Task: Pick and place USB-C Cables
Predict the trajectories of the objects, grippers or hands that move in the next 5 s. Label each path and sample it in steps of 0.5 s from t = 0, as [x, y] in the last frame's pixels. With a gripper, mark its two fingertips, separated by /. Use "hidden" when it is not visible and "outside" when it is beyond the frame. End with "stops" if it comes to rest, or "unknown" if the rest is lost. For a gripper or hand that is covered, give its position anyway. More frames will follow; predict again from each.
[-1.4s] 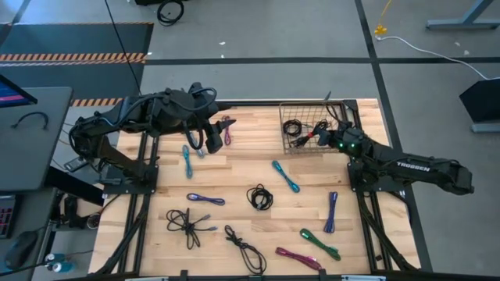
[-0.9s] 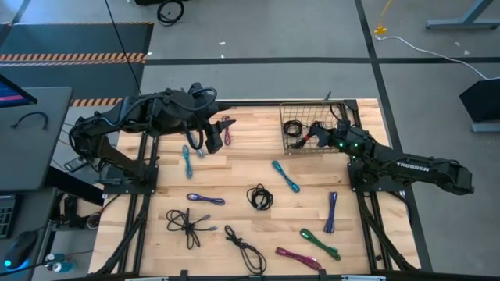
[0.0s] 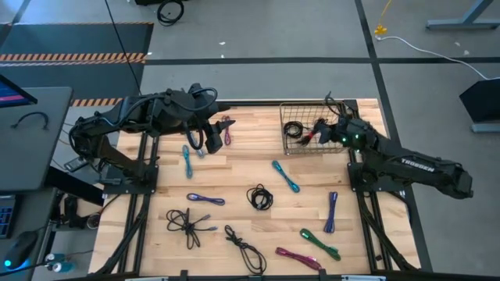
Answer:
small coiled black cable: [293, 130] [293, 130] [292, 130] [291, 136] [290, 141] stops
black cable with red strap: [312, 133] [310, 135] [308, 137] [308, 143] [310, 148] stops
robot's left gripper: [230, 108]/[235, 121] [230, 108]/[235, 121] [229, 109]/[234, 121] [229, 109]/[234, 121] [229, 109]/[234, 121] [229, 109]/[234, 121] [229, 109]/[234, 121] [229, 109]/[234, 122] [215, 116]/[221, 127] [208, 148]/[214, 156] [236, 194]/[236, 203]
robot's right gripper: [318, 123]/[318, 123] [314, 111]/[314, 111] [303, 122]/[304, 122] [309, 132]/[310, 132] [312, 134]/[314, 133] [312, 134]/[315, 133] [311, 131]/[315, 130] [311, 134]/[315, 132] [283, 121]/[284, 120] [297, 110]/[292, 108] [302, 111]/[297, 109]

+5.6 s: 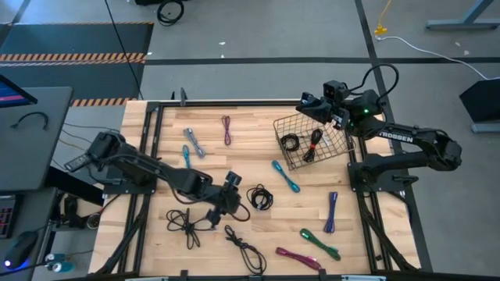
coiled black cable with white tie: [259, 197] [259, 197] [261, 197] [262, 197] [264, 194] [268, 187] [266, 174] [257, 141] [251, 120] [249, 121] [245, 123]
robot's left gripper: [241, 198]/[236, 206] [249, 201]/[244, 207] [258, 195]/[253, 201] [259, 191]/[254, 198] [261, 191]/[257, 196] [262, 188]/[262, 189] [261, 168]/[261, 168] [246, 128]/[246, 128] [236, 108]/[236, 109] stops
robot's right gripper: [303, 109]/[298, 107] [307, 108]/[301, 105] [309, 109]/[303, 106] [310, 109]/[304, 106] [312, 108]/[306, 106] [312, 108]/[306, 106] [316, 105]/[312, 104] [306, 111]/[303, 110] [293, 112]/[289, 109] [274, 121]/[271, 117] [252, 126]/[247, 120]

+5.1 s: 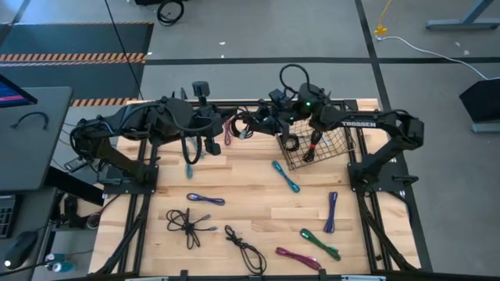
coiled black cable with white tie: [244, 123] [240, 126] [243, 124] [245, 120] [257, 95] [291, 81] [321, 91] [326, 110] [312, 128] [310, 137] [309, 142]
robot's left gripper: [236, 110]/[236, 110] [236, 110]/[236, 111] [239, 110]/[239, 114] [237, 109]/[238, 119] [220, 116]/[225, 132] [207, 136]/[212, 152] stops
robot's right gripper: [249, 128]/[244, 121] [244, 131]/[239, 125] [244, 126]/[243, 125] [245, 122]/[244, 122] [253, 101]/[252, 101] [294, 79]/[294, 79] [328, 97]/[328, 96] [332, 116]/[332, 115] [314, 133]/[314, 133] [311, 142]/[312, 142] [310, 145]/[310, 145]

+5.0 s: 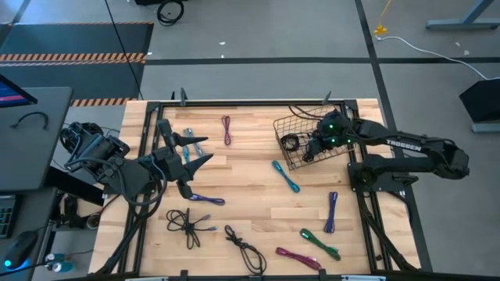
robot's left gripper: [208, 138]/[213, 154] [208, 138]/[213, 154] [208, 138]/[213, 154] [205, 139]/[209, 154] [213, 143]/[218, 153] [217, 128]/[226, 134] [216, 122]/[226, 126] [224, 128]/[233, 132] [226, 133]/[234, 137] [226, 134]/[233, 137] [230, 136]/[231, 137]
robot's right gripper: [310, 145]/[310, 145] [310, 147]/[311, 147] [305, 148]/[309, 146] [304, 137]/[308, 134] [294, 115]/[297, 113] [293, 111]/[295, 107] stops

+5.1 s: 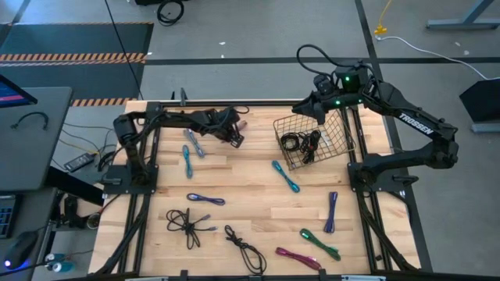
bundled pink cable: [234, 131] [245, 120] [262, 118] [274, 119] [279, 118] [259, 109] [242, 102] [239, 105] stops
robot's left gripper: [232, 135]/[233, 136] [238, 124]/[239, 125] [254, 122]/[254, 123] [268, 128]/[269, 129] [268, 121]/[269, 122] [239, 106]/[240, 108] [230, 105]/[231, 108] [227, 108]/[227, 110] stops
robot's right gripper: [292, 111]/[293, 107] [291, 109]/[292, 105] [297, 91]/[297, 89] [319, 70]/[317, 68] [317, 96]/[317, 95] [323, 137]/[323, 137] [321, 157]/[323, 154] [314, 163]/[316, 156] [310, 164]/[311, 157] [318, 171]/[320, 164] [309, 168]/[310, 160]

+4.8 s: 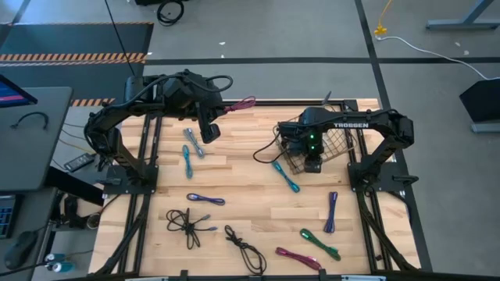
wire basket: [313, 140] [313, 140] [315, 139] [318, 138] [316, 136] [307, 132] [287, 124] [259, 121] [256, 124] [254, 127] [253, 129]
black cable with red strap: hidden hidden hidden hidden hidden [306, 138] [293, 130] hidden hidden hidden hidden
robot's right gripper: [313, 168]/[314, 161] [311, 175]/[312, 167] [305, 173]/[306, 164] [309, 175]/[310, 167] [303, 161]/[303, 161] [286, 146]/[286, 146] [265, 142]/[265, 142] [237, 141]/[237, 141] [234, 147]/[234, 147] [234, 151]/[234, 151] [233, 157]/[233, 157]

